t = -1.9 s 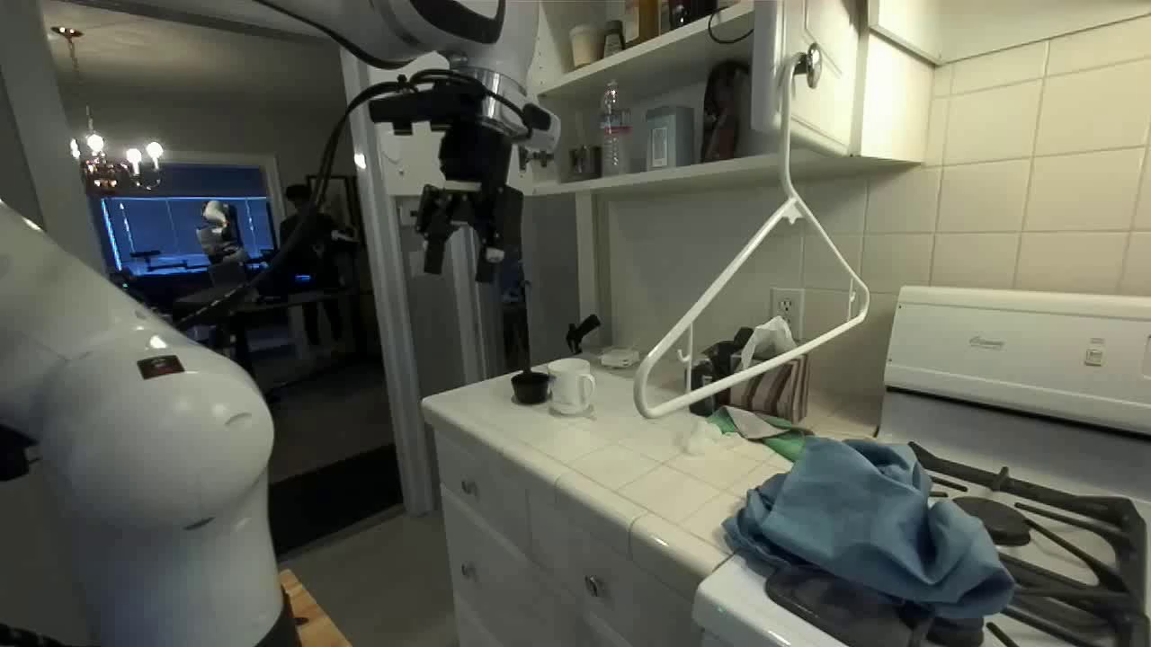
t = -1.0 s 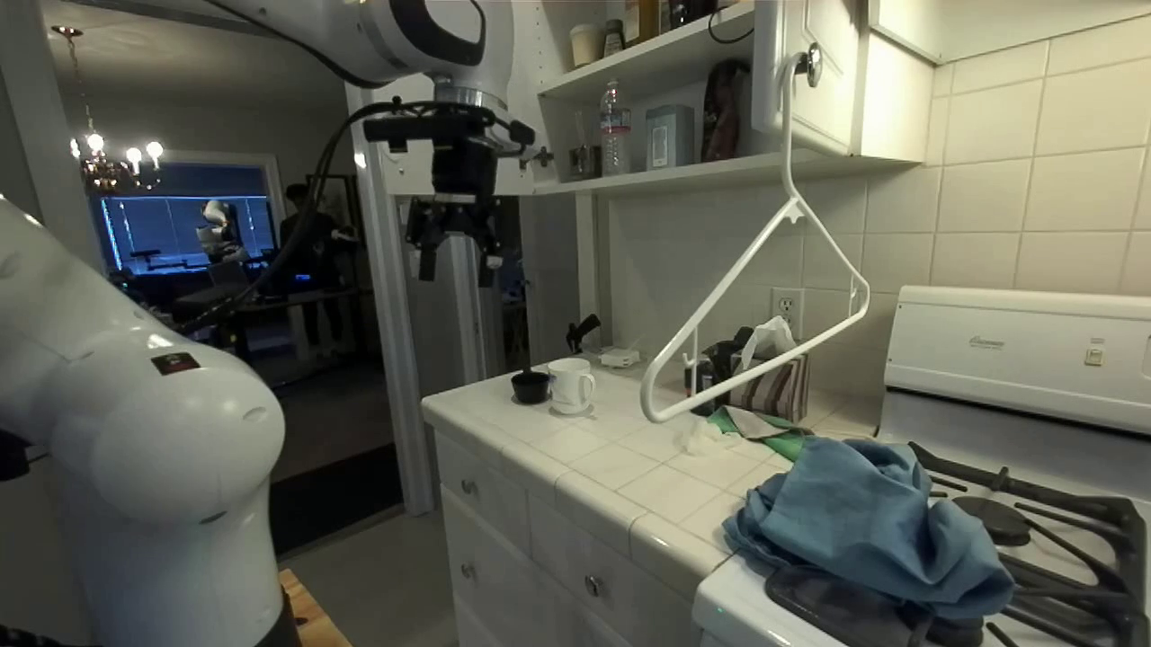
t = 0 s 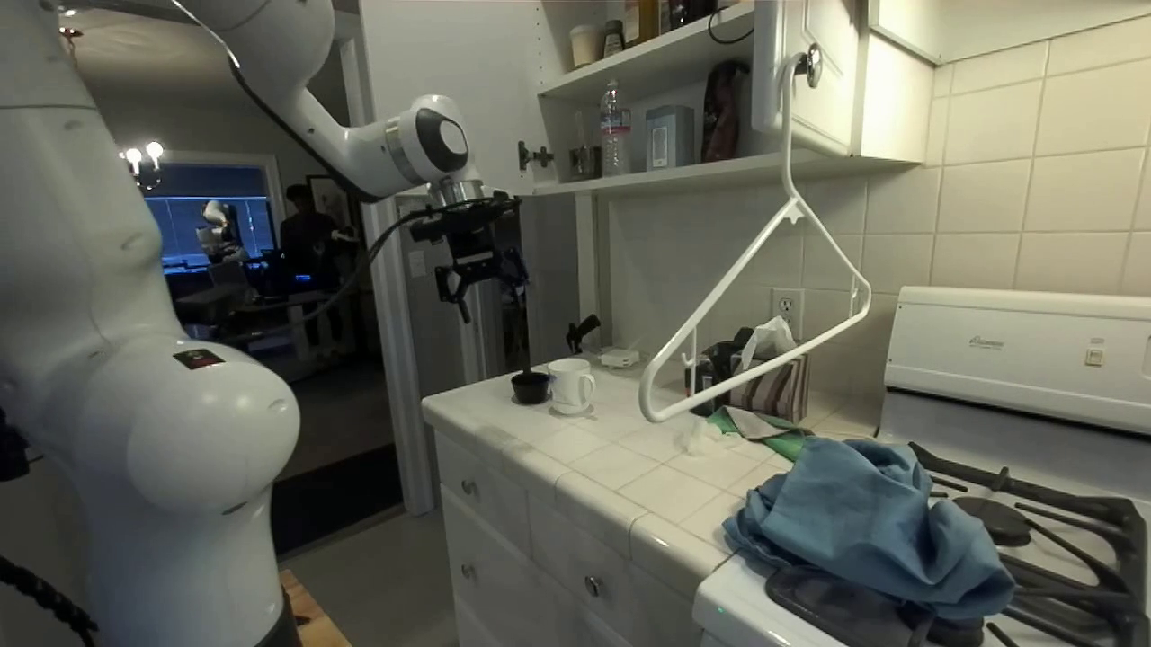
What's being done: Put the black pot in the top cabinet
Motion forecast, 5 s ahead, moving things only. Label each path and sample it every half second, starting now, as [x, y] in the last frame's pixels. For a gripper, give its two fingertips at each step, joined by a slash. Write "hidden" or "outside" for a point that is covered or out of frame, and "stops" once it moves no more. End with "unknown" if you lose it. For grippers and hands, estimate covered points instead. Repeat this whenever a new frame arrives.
gripper: [520, 307]/[473, 321] [544, 303]/[505, 323] [547, 303]/[510, 323] [539, 309]/[502, 329] [531, 326]/[497, 343] [540, 340]/[507, 353] [541, 355]/[509, 365] [548, 362]/[516, 370] [554, 365]/[526, 372] [553, 373]/[530, 378] [544, 378]/[540, 379]

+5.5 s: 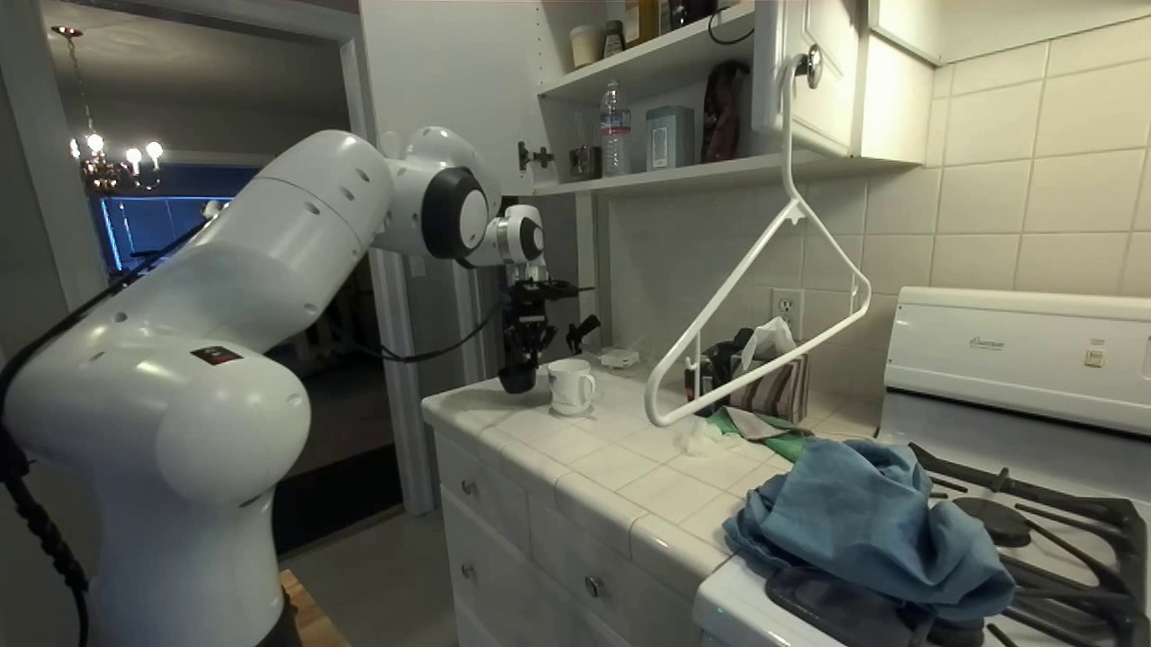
small black pot: [518, 377] [503, 342] [489, 308] [483, 266] [496, 231] [523, 205] [550, 179] [581, 158] [615, 140] [638, 144] [653, 151]
gripper: [536, 368]/[535, 368] [529, 326]/[528, 326] [516, 302]/[514, 302] [504, 256]/[502, 256] [513, 223]/[511, 224] [528, 209]/[526, 210] [568, 170]/[567, 170] [599, 132]/[598, 132] [630, 128]/[630, 128] [642, 132]/[642, 132] [657, 149]/[657, 149]

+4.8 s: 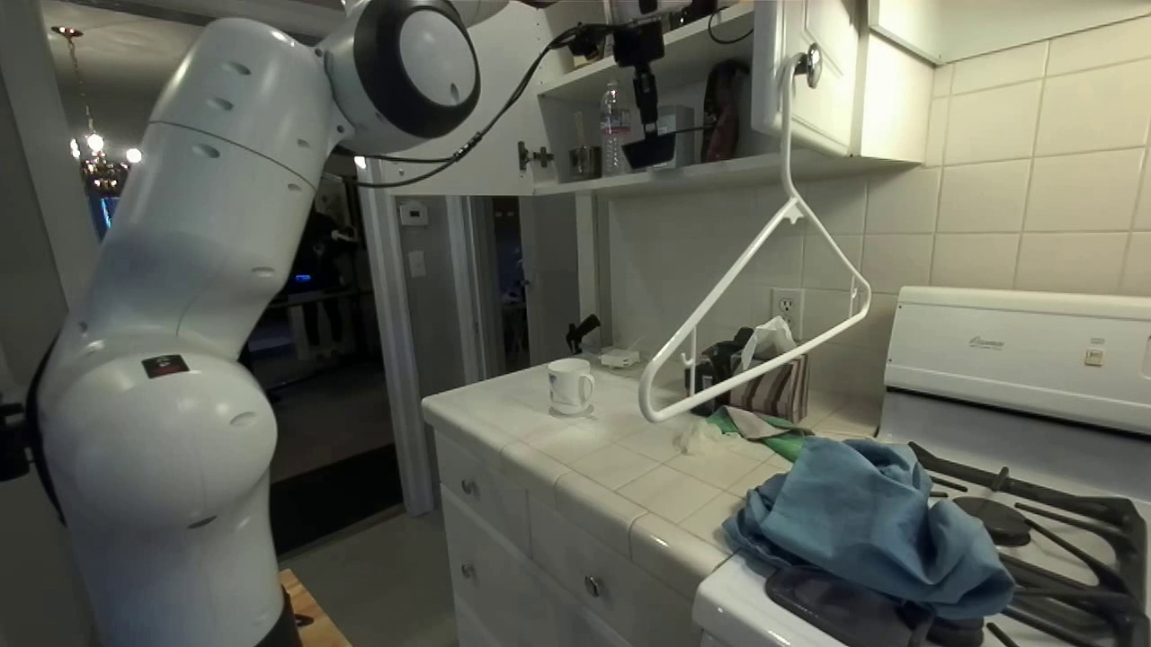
gripper: [655, 145]/[655, 145] [658, 143]/[658, 143] [662, 152]/[662, 152] [658, 152]/[659, 152] [659, 152]/[659, 152] [660, 146]/[660, 145] [666, 152]/[667, 149] [662, 152]/[670, 139] [663, 105]/[671, 86] [644, 57]/[647, 63] [627, 72]/[616, 88]

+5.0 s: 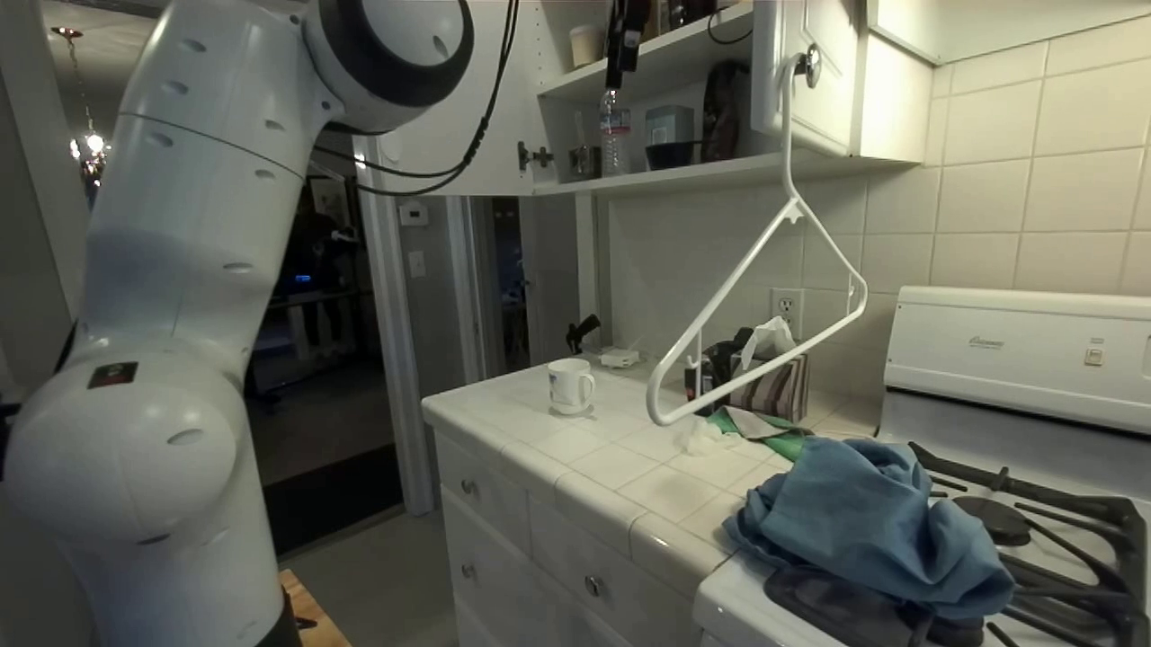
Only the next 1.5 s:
gripper: [627, 72]/[616, 88] [627, 80]/[614, 96] [599, 106]/[570, 126] [587, 104]/[537, 121]

